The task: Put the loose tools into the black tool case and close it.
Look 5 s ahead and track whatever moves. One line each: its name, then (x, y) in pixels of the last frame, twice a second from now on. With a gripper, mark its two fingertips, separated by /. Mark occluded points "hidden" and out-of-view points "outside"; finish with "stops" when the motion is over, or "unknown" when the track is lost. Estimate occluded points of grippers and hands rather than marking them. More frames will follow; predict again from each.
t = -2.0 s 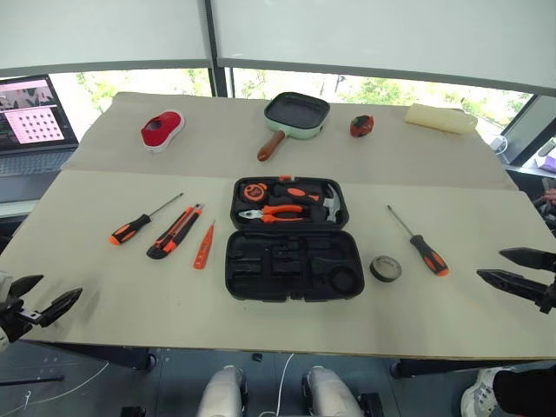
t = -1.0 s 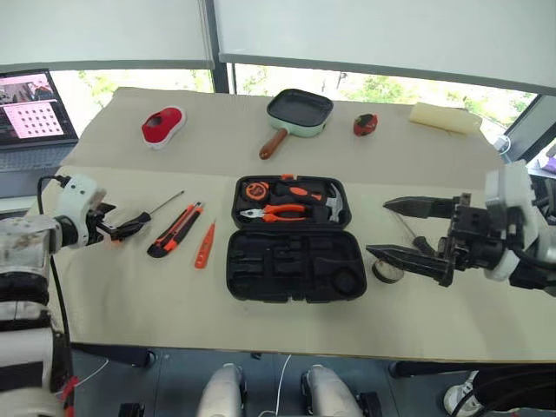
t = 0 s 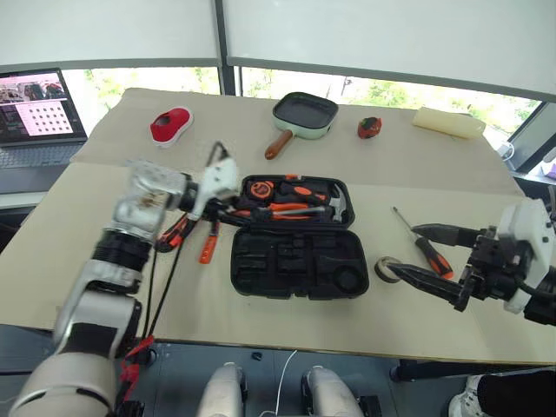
black and orange screwdriver: (271, 212) (278, 237) (282, 235) (278, 237) stops
black and orange screwdriver: (426, 248) (426, 248) (426, 248) (426, 248) (426, 248) (426, 248) (426, 248) (426, 248) (423, 224) (306, 241) (317, 243)
left gripper: (266, 211)/(269, 216) (279, 234)/(281, 240) (281, 233)/(283, 240) (284, 233)/(284, 239) (281, 237)/(279, 241) (280, 235)/(278, 245) (277, 227)/(276, 253) (275, 219)/(275, 260) (263, 227)/(264, 266) (248, 234)/(248, 273) (243, 231)/(246, 271)
right gripper: (411, 228)/(387, 265) (417, 234)/(391, 268) (414, 234)/(388, 268) (412, 237)/(385, 270) (411, 240)/(383, 272) (418, 248)/(390, 273) (433, 256)/(405, 269) (447, 263)/(420, 266) (437, 236)/(427, 243) (331, 235)/(330, 250) (339, 236)/(339, 250)

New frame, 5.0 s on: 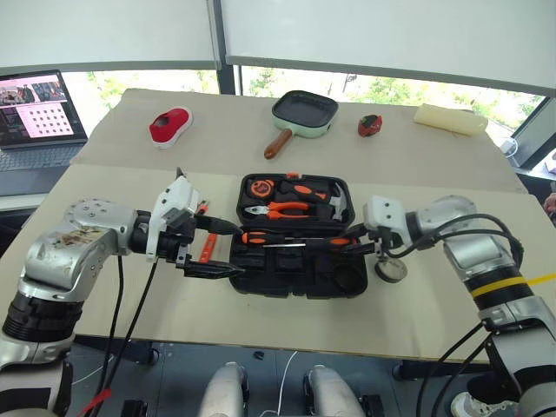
orange voltage tester pen: (209, 243) (209, 243) (209, 243) (209, 243) (207, 243) (207, 243) (207, 243) (202, 238) (193, 219) (269, 254) (266, 254)
left gripper: (243, 231)/(246, 271) (246, 226)/(249, 265) (248, 225)/(251, 264) (227, 231)/(234, 266) (118, 262)/(145, 281) (170, 238)/(193, 248) (196, 238)/(219, 246) (196, 233)/(209, 237) (199, 211)/(202, 217) (265, 249)/(262, 258) (264, 250)/(262, 258)
right gripper: (339, 236)/(339, 250) (332, 225)/(333, 261) (314, 238)/(314, 254) (305, 243)/(304, 251) (323, 227)/(314, 256) (321, 216)/(306, 255) (311, 222)/(290, 257) (321, 227)/(298, 264) (330, 260)/(315, 307) (341, 260)/(326, 303) (343, 252)/(323, 294)

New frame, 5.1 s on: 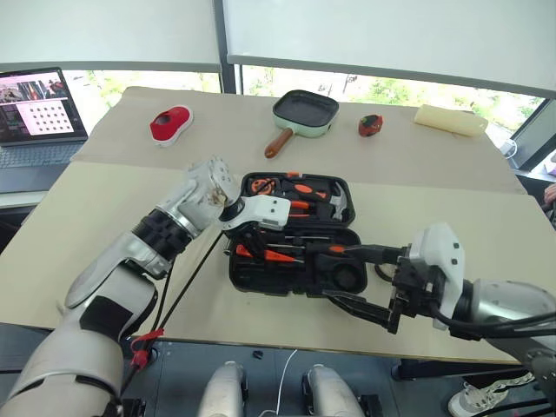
orange and black utility knife: hidden hidden (179, 228) (179, 228) (179, 228) (180, 228) (184, 227) (189, 230) (237, 244) (276, 264) (281, 274)
left gripper: (264, 250)/(261, 258) (263, 248)/(262, 258) (261, 235)/(261, 250) (273, 248)/(272, 252) (270, 248)/(269, 253) (220, 245)/(225, 251) (123, 240)/(152, 255) (177, 224)/(196, 241) (226, 237)/(233, 257) (262, 257)/(259, 274) (266, 268)/(263, 283)
right gripper: (343, 250)/(322, 292) (339, 249)/(319, 291) (339, 253)/(320, 294) (342, 249)/(322, 290) (338, 247)/(319, 287) (323, 238)/(310, 278) (303, 231)/(294, 274) (303, 235)/(293, 278) (316, 240)/(303, 280) (328, 244)/(312, 282) (337, 246)/(317, 282)

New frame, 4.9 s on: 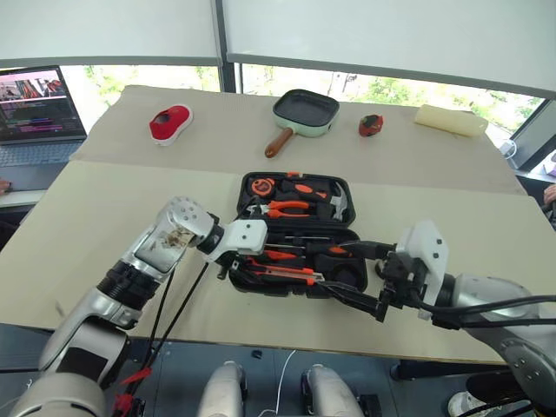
black tape roll: (388, 268) (388, 268) (388, 268) (388, 268) (388, 268) (388, 268) (388, 268) (388, 268) (395, 268) (388, 258) (348, 273)
left gripper: (266, 268)/(263, 283) (266, 268)/(264, 284) (256, 248)/(256, 274) (256, 270)/(255, 275) (266, 273)/(263, 277) (285, 271)/(282, 275) (282, 270)/(280, 275) (271, 230)/(266, 261) (278, 224)/(272, 264) (278, 226)/(273, 266) (278, 237)/(268, 277)
right gripper: (337, 246)/(317, 282) (337, 246)/(317, 282) (336, 245)/(316, 281) (335, 243)/(316, 279) (335, 241)/(316, 276) (335, 243)/(316, 278) (346, 251)/(321, 283) (416, 266)/(387, 290) (401, 268)/(380, 285) (384, 258)/(372, 265) (342, 275)/(331, 285)

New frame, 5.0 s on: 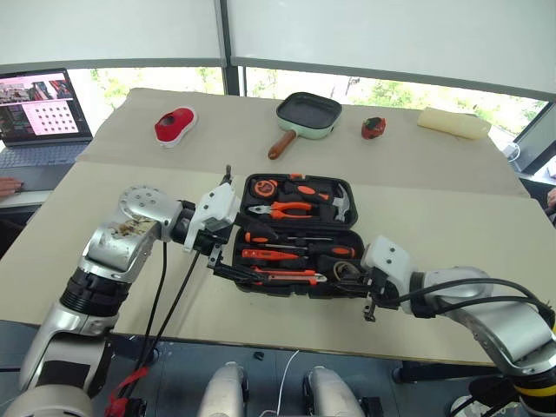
black and orange screwdriver: (276, 238) (276, 238) (276, 238) (276, 238) (273, 255) (272, 262) (272, 262) (272, 262) (267, 268) (259, 269) hidden
black and orange screwdriver: (315, 248) (315, 248) (315, 248) (315, 248) (315, 268) (314, 275) (314, 275) (314, 275) (309, 286) (301, 290) hidden
orange voltage tester pen: (268, 255) (268, 255) (268, 255) (268, 255) (263, 274) (261, 281) (261, 281) (261, 281) (254, 287) (244, 284) hidden
orange and black utility knife: (282, 277) (282, 277) (282, 277) (282, 277) (277, 299) (275, 308) (275, 308) (275, 308) (266, 315) (251, 310) hidden
black tape roll: (347, 273) (350, 276) (349, 278) (350, 278) (348, 301) (347, 309) (347, 309) (347, 309) (338, 324) (327, 326) hidden
black tool case: (299, 238) (299, 238) (299, 238) (299, 238) (295, 256) (294, 262) (294, 262) (294, 262) (291, 262) (282, 269) (275, 305)
left gripper: (278, 237)/(268, 277) (275, 236)/(266, 276) (237, 226)/(240, 251) (230, 234)/(232, 243) (225, 259)/(225, 266) (226, 256)/(225, 263) (232, 236)/(231, 242) (238, 216)/(238, 221) (232, 215)/(232, 220) (218, 225)/(218, 231) (152, 263)/(172, 286)
right gripper: (341, 276)/(331, 284) (345, 264)/(332, 295) (378, 229)/(365, 245) (370, 237)/(367, 243) (363, 264)/(363, 270) (360, 263)/(360, 269) (355, 242)/(355, 248) (350, 221)/(350, 226) (358, 230)/(358, 235) (364, 254)/(361, 261) (367, 316)/(369, 350)

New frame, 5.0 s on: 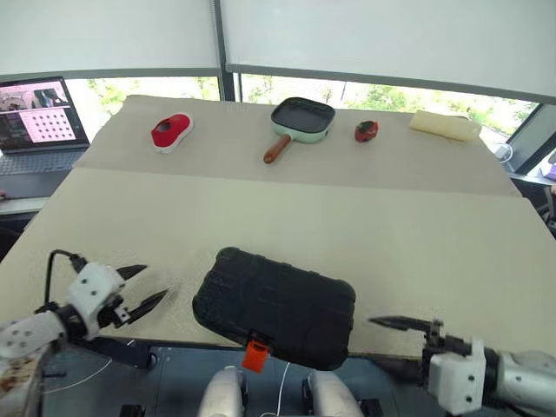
black tool case: (275, 308) (275, 308) (275, 285) (277, 272) (283, 271) stops
left gripper: (148, 266)/(169, 290) (188, 317)/(190, 334) (210, 320)/(211, 329) (223, 309)/(223, 312) (221, 241)/(220, 245) (234, 251)/(232, 256) (282, 256)/(280, 261) (297, 259)/(294, 263) stops
right gripper: (367, 320)/(369, 356) (354, 403)/(354, 409) (350, 334)/(350, 339) (344, 302)/(345, 306) (332, 307)/(332, 310) (345, 273)/(345, 277) (346, 294)/(347, 298) (331, 301)/(331, 305) (320, 296)/(320, 300) (314, 300)/(314, 304) (330, 308)/(330, 312)

